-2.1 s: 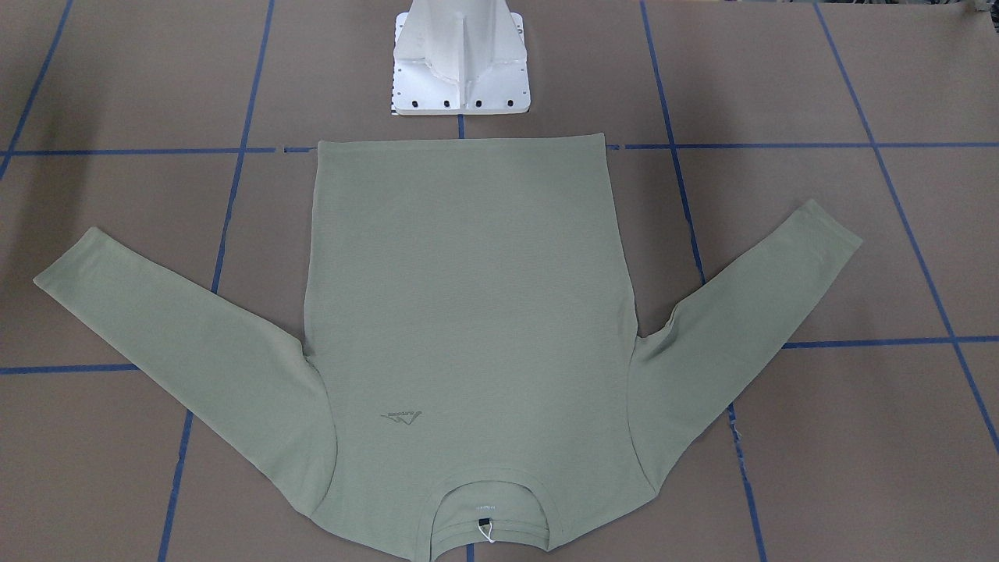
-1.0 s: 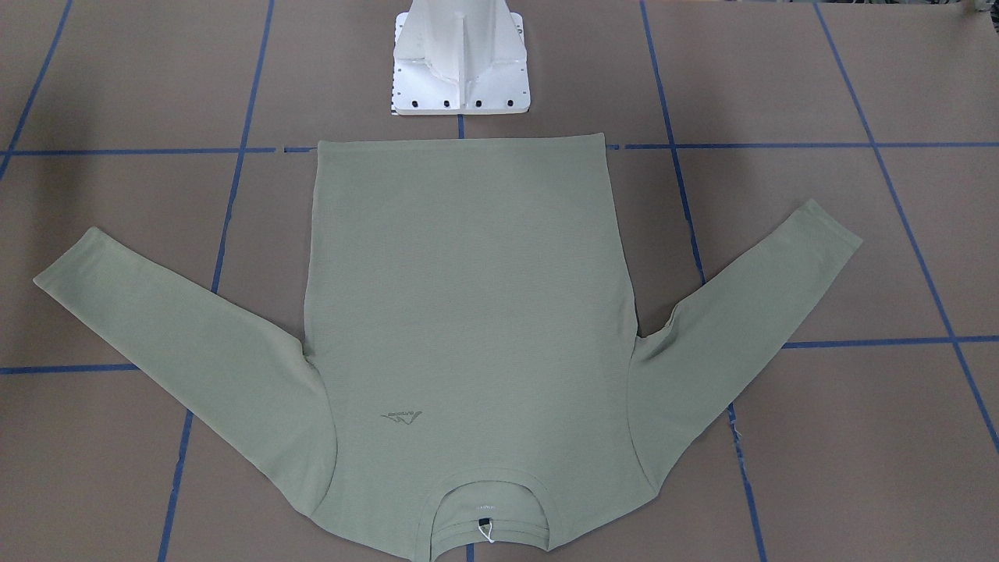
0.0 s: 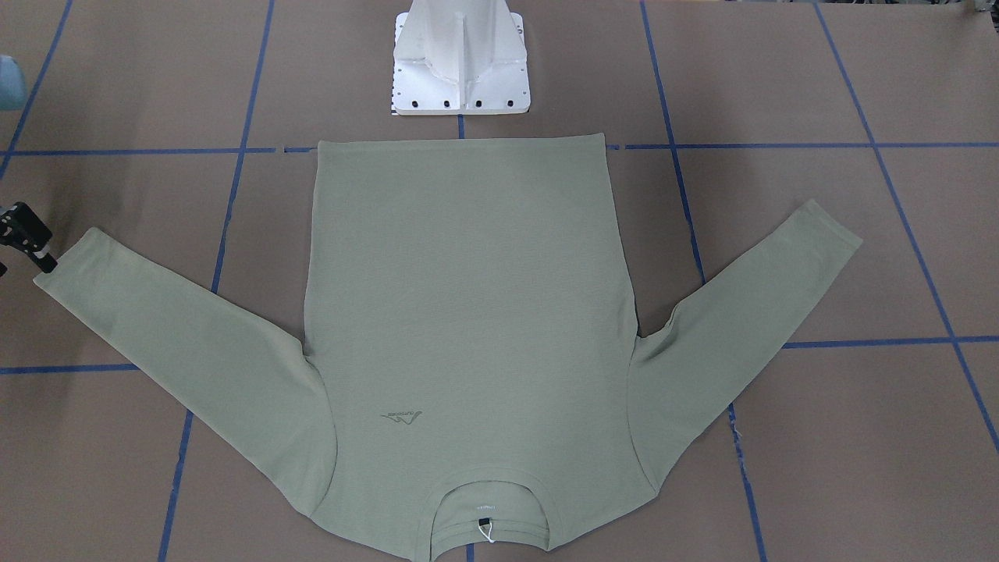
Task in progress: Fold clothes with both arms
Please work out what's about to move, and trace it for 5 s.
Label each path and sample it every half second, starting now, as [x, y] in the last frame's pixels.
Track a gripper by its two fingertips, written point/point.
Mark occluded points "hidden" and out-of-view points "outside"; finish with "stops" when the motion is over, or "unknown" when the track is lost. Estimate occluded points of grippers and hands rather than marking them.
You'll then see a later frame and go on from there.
green long-sleeve shirt: [462, 342] [462, 342] [462, 342] [462, 342] [462, 342] [462, 342] [462, 342] [464, 342] [465, 342] [473, 343] [484, 342]
robot's right gripper: [50, 271]/[1, 276] [51, 280]/[11, 282] [57, 280]/[21, 281] [60, 280]/[25, 281] [58, 281]/[28, 282] [59, 281]/[29, 282] [57, 283]/[37, 283] [61, 289]/[60, 289] [84, 262]/[82, 262] [223, 266]/[222, 266] [457, 310]/[455, 310]

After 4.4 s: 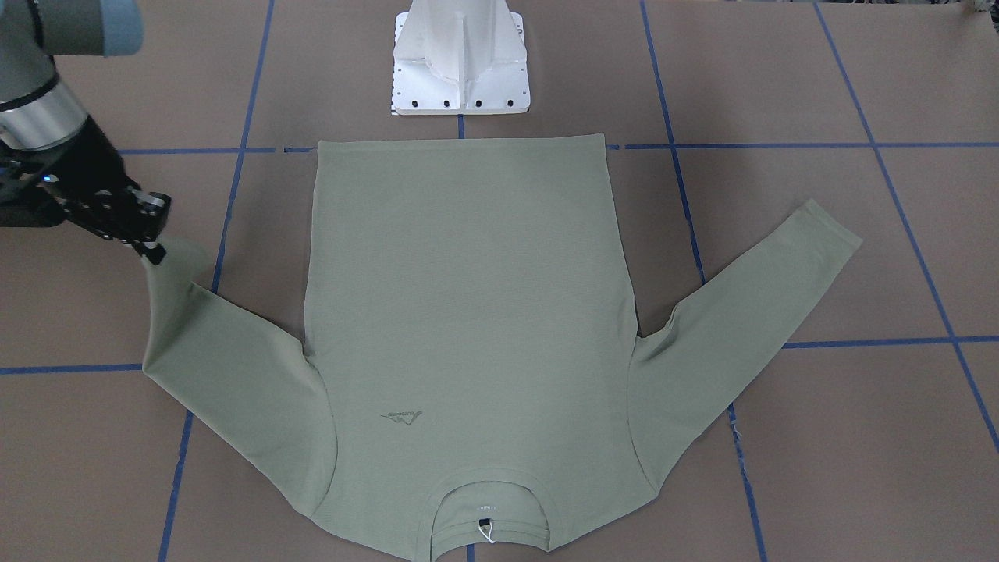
green long-sleeve shirt: [471, 343] [482, 342] [493, 341] [503, 340] stops
robot's left gripper: outside outside outside outside outside outside/[970, 183] [897, 218]/[836, 195] [848, 214]/[797, 194] [841, 218]/[795, 200] [825, 218]/[804, 210] [814, 217]/[813, 217]
robot's right gripper: [196, 265]/[195, 264] [427, 303]/[426, 303] [589, 310]/[587, 310] [641, 297]/[632, 296] [689, 293]/[624, 286] [606, 306]/[526, 296] [371, 322]/[288, 327] [185, 278]/[99, 293] [172, 269]/[86, 285] [170, 264]/[84, 280] [166, 263]/[80, 278]

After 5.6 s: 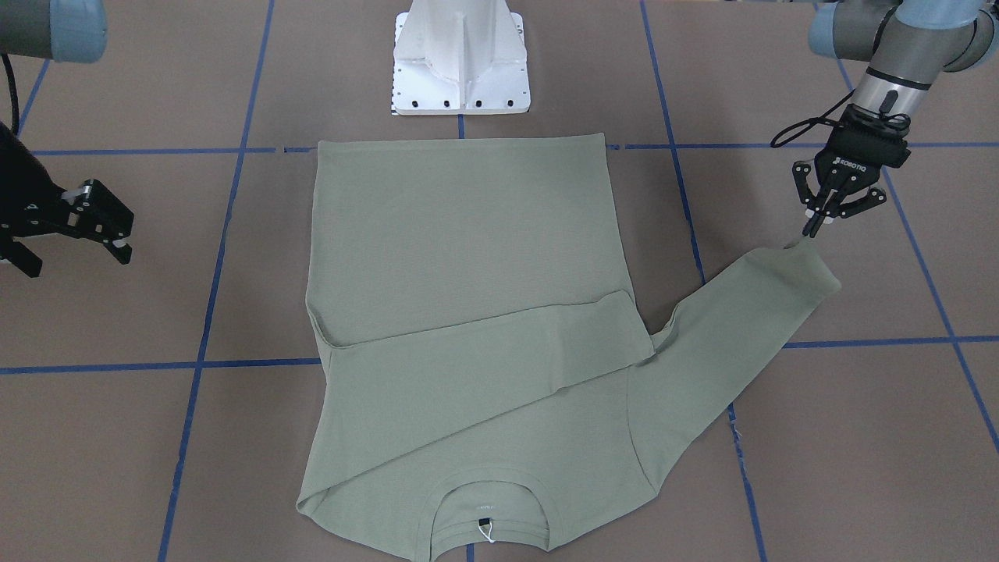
green long-sleeve shirt: [501, 343] [491, 345] [485, 345] [481, 344] stops
robot's left gripper: [803, 251]/[802, 251] [709, 315]/[708, 315] [506, 326]/[505, 326] [412, 295]/[411, 294] [380, 276]/[379, 276] [381, 268]/[352, 241] [455, 285]/[406, 250] [603, 294]/[548, 258] [674, 291]/[619, 251] stops
robot's right gripper: [104, 257]/[20, 270] [28, 245]/outside [9, 244]/outside outside outside [18, 253]/outside [157, 284]/[80, 297] [324, 297]/[256, 301] [428, 329]/[376, 327] [448, 335]/[414, 331] [443, 327]/[419, 324]

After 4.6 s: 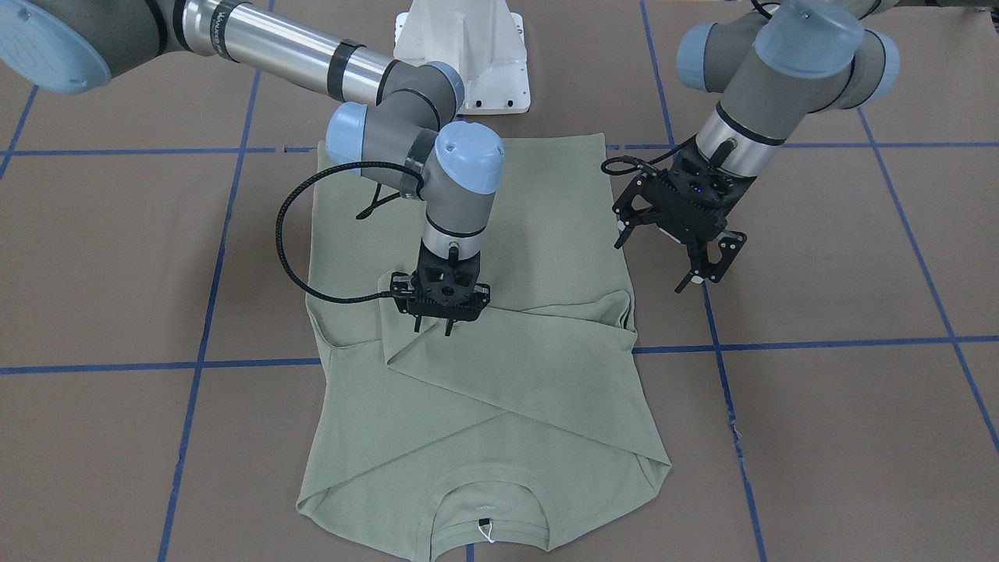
robot's left gripper: [676, 289]/[622, 249] [676, 289]/[621, 249] [675, 289]/[621, 249] [673, 288]/[618, 248] [666, 286]/[610, 246] [665, 285]/[609, 245] [651, 275]/[594, 240] [621, 206]/[566, 181] [593, 152]/[549, 141] [601, 143]/[572, 142] [609, 146]/[580, 146]
robot's right gripper: [447, 334]/[416, 330] [442, 326]/[419, 323] [427, 327]/[420, 326] [389, 336]/[389, 336] [329, 323]/[329, 323] [332, 325]/[325, 325] [366, 293]/[319, 296] [348, 206]/[294, 209] [317, 156]/[272, 156] [306, 150]/[263, 148] [305, 151]/[262, 149]

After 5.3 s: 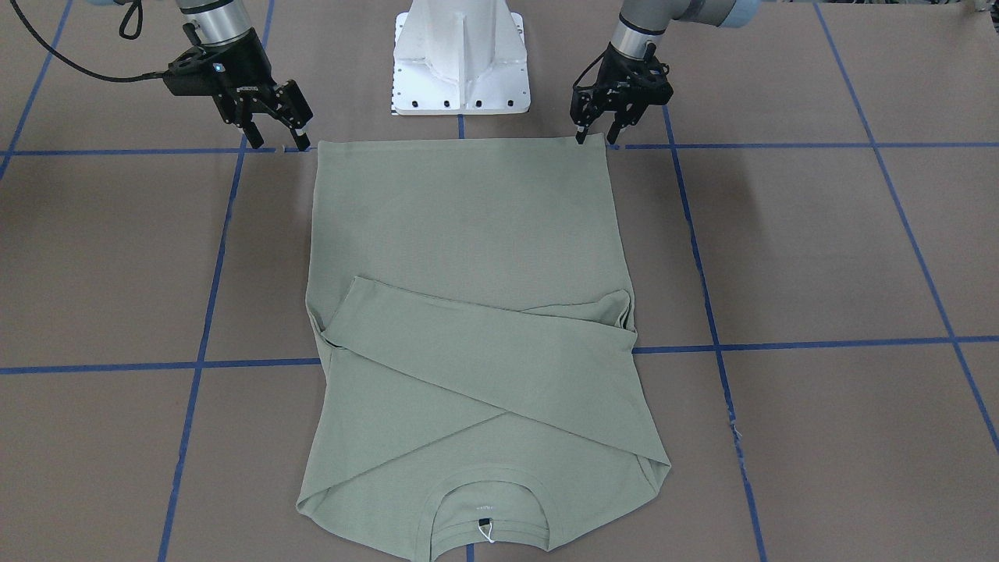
robot's left gripper: [608, 145]/[580, 144] [605, 142]/[579, 141] [602, 142]/[581, 142] [597, 144]/[596, 144] [598, 132]/[597, 132] [588, 118]/[587, 118] stops
robot's right gripper: [305, 152]/[262, 150] [304, 153]/[261, 150] [305, 153]/[262, 151] [306, 156]/[263, 153] [305, 156]/[266, 150] [310, 146]/[278, 138] [328, 139]/[297, 131] [336, 140]/[306, 133] [340, 150]/[312, 143] [337, 156]/[313, 150] [318, 156]/[317, 156]

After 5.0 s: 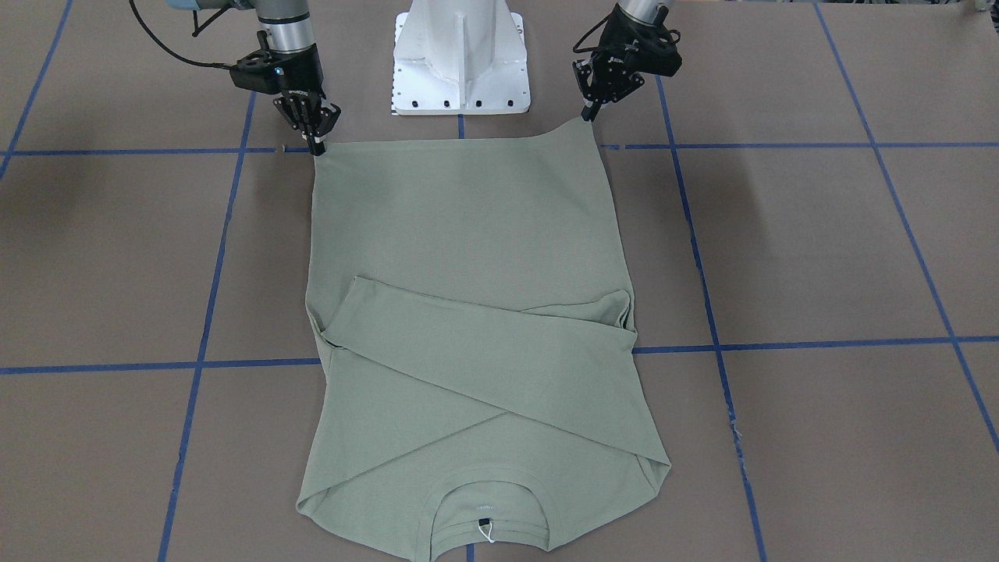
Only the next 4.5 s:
green long-sleeve shirt: [476, 342] [460, 277] [448, 240] [447, 272] [446, 304] [446, 316] [448, 323] stops
robot's left gripper: [587, 122]/[586, 121] [589, 91]/[588, 90] [597, 1]/[596, 1] [566, 121]/[565, 121] [634, 211]/[633, 211] [628, 294]/[627, 294] [625, 374]/[624, 373] [630, 384]/[627, 384] [639, 374]/[602, 365] [642, 305]/[590, 289]
robot's right gripper: [318, 156]/[316, 156] [302, 80]/[301, 79] [302, 18]/[300, 18] [289, 63]/[286, 62] [282, 160]/[280, 160] [271, 259]/[269, 258] [271, 369]/[268, 368] [266, 404]/[264, 403] [284, 402]/[245, 389] [290, 374]/[228, 358]

